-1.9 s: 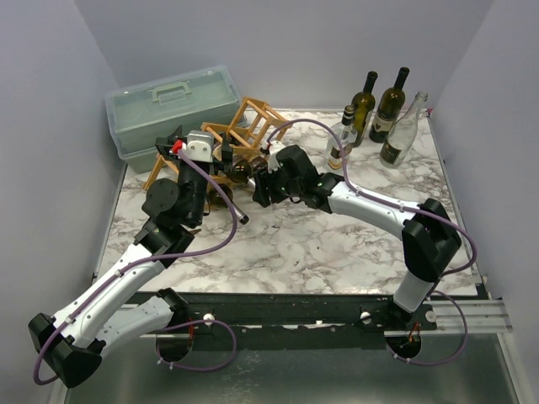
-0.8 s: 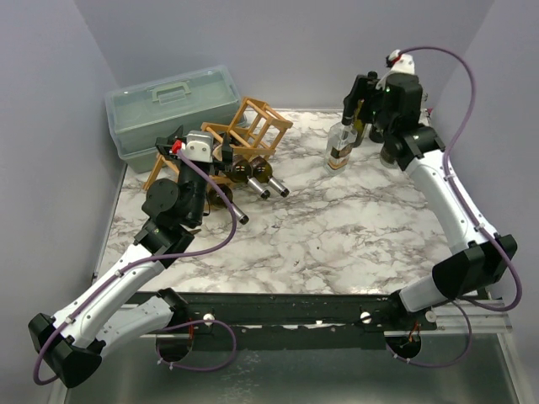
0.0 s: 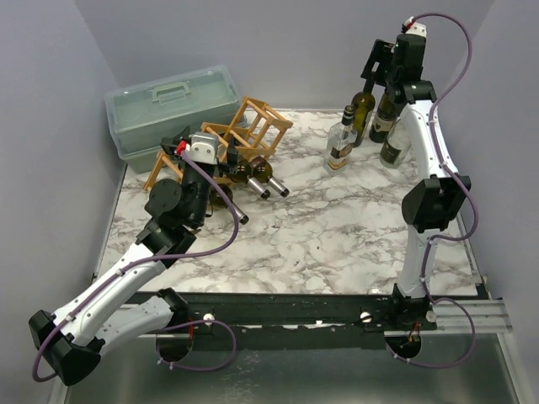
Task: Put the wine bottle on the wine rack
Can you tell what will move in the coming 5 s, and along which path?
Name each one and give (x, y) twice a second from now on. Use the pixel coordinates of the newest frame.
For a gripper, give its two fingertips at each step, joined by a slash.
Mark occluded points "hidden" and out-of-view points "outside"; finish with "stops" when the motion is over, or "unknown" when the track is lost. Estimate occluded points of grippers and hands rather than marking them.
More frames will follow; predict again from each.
olive green wine bottle: (361, 113) (361, 113) (360, 113) (378, 166) (347, 207) (337, 206) (334, 203) (329, 204) (320, 217) (312, 230) (307, 239)
robot's left gripper: (192, 126)/(232, 134) (199, 127)/(238, 136) (219, 133)/(255, 145) (241, 141)/(275, 157) (271, 151)/(301, 172) (314, 190)/(336, 215) (319, 195)/(338, 223) (318, 196)/(330, 219) (313, 207)/(318, 233) (307, 216)/(306, 240) (312, 221)/(309, 245)
robot's right gripper: (365, 68)/(389, 75) (358, 81)/(373, 85) (365, 91)/(373, 93) (385, 144)/(394, 146) (364, 180)/(372, 182) (356, 180)/(362, 182) (353, 178)/(358, 180) (351, 184)/(358, 185) (350, 211)/(367, 207) (351, 225)/(369, 221) (337, 249)/(349, 246)

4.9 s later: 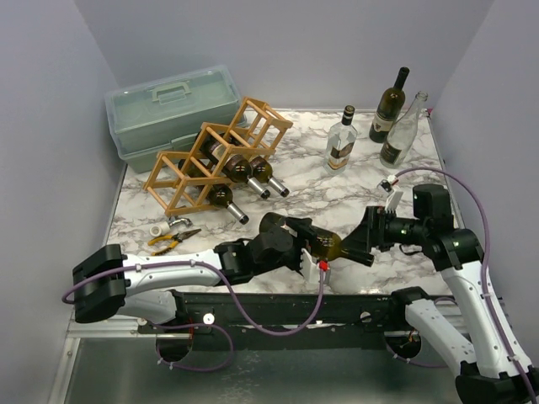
olive green wine bottle: (308, 238) (304, 240) (301, 238) (300, 237) (315, 233) (337, 216) (331, 193) (309, 176) (289, 160) stops
robot's left gripper: (312, 222)/(308, 245) (311, 225)/(305, 248) (309, 224)/(302, 246) (308, 221)/(303, 244) (312, 217)/(309, 248) (306, 196)/(314, 233) (235, 122)/(270, 140) (217, 132)/(254, 139) (219, 132)/(255, 140) (216, 129)/(250, 130) (209, 132)/(230, 127)
robot's right gripper: (340, 243)/(353, 242) (329, 264)/(337, 260) (328, 269)/(336, 264) (330, 268)/(333, 266) (338, 263)/(342, 262) (359, 254)/(366, 253) (330, 218)/(337, 218) (303, 199)/(310, 198) (302, 190)/(308, 189) (299, 185)/(305, 183) (301, 185)/(307, 183)

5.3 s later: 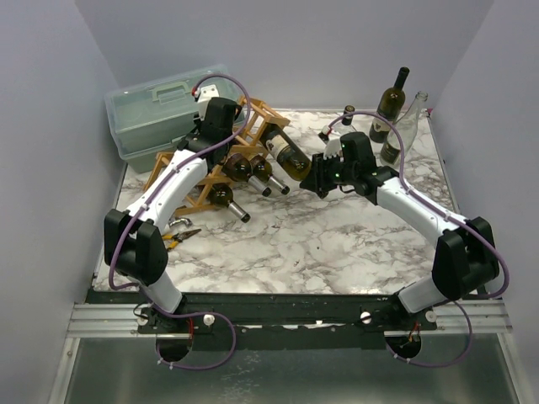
olive green wine bottle: (287, 155) (283, 153) (280, 151) (277, 142) (273, 136) (271, 133) stops
robot's left gripper: (214, 138)/(224, 135) (223, 139)/(227, 138) (224, 142)/(235, 139) (228, 144)/(244, 140) (213, 138)/(242, 134) (216, 140)/(247, 143) (214, 140)/(246, 143) (214, 140)/(247, 142) (217, 141)/(250, 143) (238, 145)/(269, 152) (240, 145)/(270, 153)
robot's right gripper: (301, 185)/(307, 183) (299, 187)/(304, 185) (293, 179)/(299, 179) (287, 171)/(293, 171) (279, 162)/(290, 162) (276, 147)/(295, 145) (276, 139)/(298, 136) (299, 123)/(325, 117) (359, 90)/(391, 93) (394, 57)/(427, 64) (390, 65)/(413, 69)

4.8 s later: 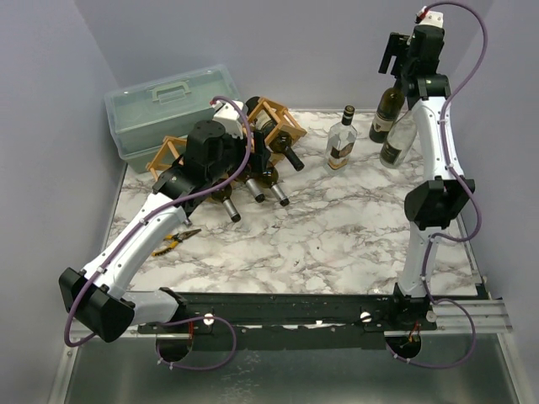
dark green wine bottle with brown label: (388, 109) (387, 109) (387, 109) (383, 109) (370, 117) (357, 148) (343, 178) (331, 204) (323, 212) (315, 217) (307, 220)
robot's left gripper: (240, 145)/(270, 152) (243, 146)/(273, 155) (246, 149)/(276, 158) (246, 149)/(276, 158) (248, 150)/(278, 159) (251, 151)/(280, 160) (266, 156)/(292, 166) (296, 189)/(319, 210) (308, 203)/(327, 228) (311, 208)/(322, 227) (306, 212)/(315, 234)
robot's right gripper: (389, 61)/(416, 66) (394, 66)/(413, 70) (398, 67)/(407, 69) (388, 67)/(396, 68) (379, 80)/(387, 80) (381, 109)/(390, 110) (372, 151)/(380, 153) (356, 174)/(362, 175) (349, 187)/(354, 189) (350, 191)/(355, 193) (349, 200)/(366, 200)

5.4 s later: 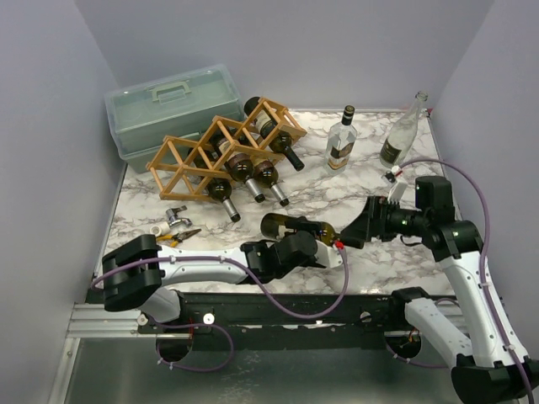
dark green wine bottle with brown label: (303, 231) (300, 236) (299, 240) (300, 240) (304, 238) (312, 230) (294, 208) (251, 220) (229, 220) (222, 209) (214, 203)
robot's left gripper: (305, 220)/(309, 243) (304, 225)/(303, 247) (306, 230)/(302, 252) (306, 230)/(302, 251) (308, 224)/(308, 254) (298, 203)/(308, 236) (235, 133)/(274, 158) (218, 122)/(260, 140) (189, 127)/(231, 136) (189, 132)/(230, 142) (182, 132)/(224, 141)
robot's right gripper: (342, 232)/(357, 231) (333, 257)/(343, 256) (324, 273)/(333, 272) (327, 273)/(331, 272) (332, 267)/(338, 266) (339, 262)/(345, 261) (325, 243)/(330, 243) (282, 241)/(285, 241) (251, 251)/(255, 251) (238, 244)/(243, 244) (228, 238)/(233, 238)

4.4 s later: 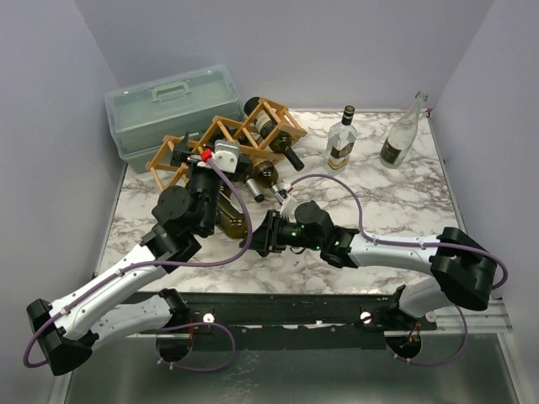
dark green wine bottle with brown label: (224, 210) (216, 204) (206, 199) (196, 191) (188, 184) (187, 183) (189, 185) (192, 185) (195, 186) stops
robot's left gripper: (190, 131)/(231, 142) (182, 132)/(224, 141) (177, 133)/(220, 140) (171, 134)/(215, 140) (165, 134)/(210, 140) (179, 128)/(222, 134) (143, 144)/(176, 134) (151, 154)/(169, 146) (171, 165)/(184, 158) stops
robot's right gripper: (241, 244)/(245, 244) (229, 240)/(233, 240) (218, 232)/(223, 233) (202, 221)/(208, 222) (191, 210)/(197, 211) (193, 208)/(199, 209) (201, 209)/(207, 210) (203, 209)/(209, 210) (207, 212)/(213, 212) (200, 223)/(206, 224) (199, 221)/(205, 220)

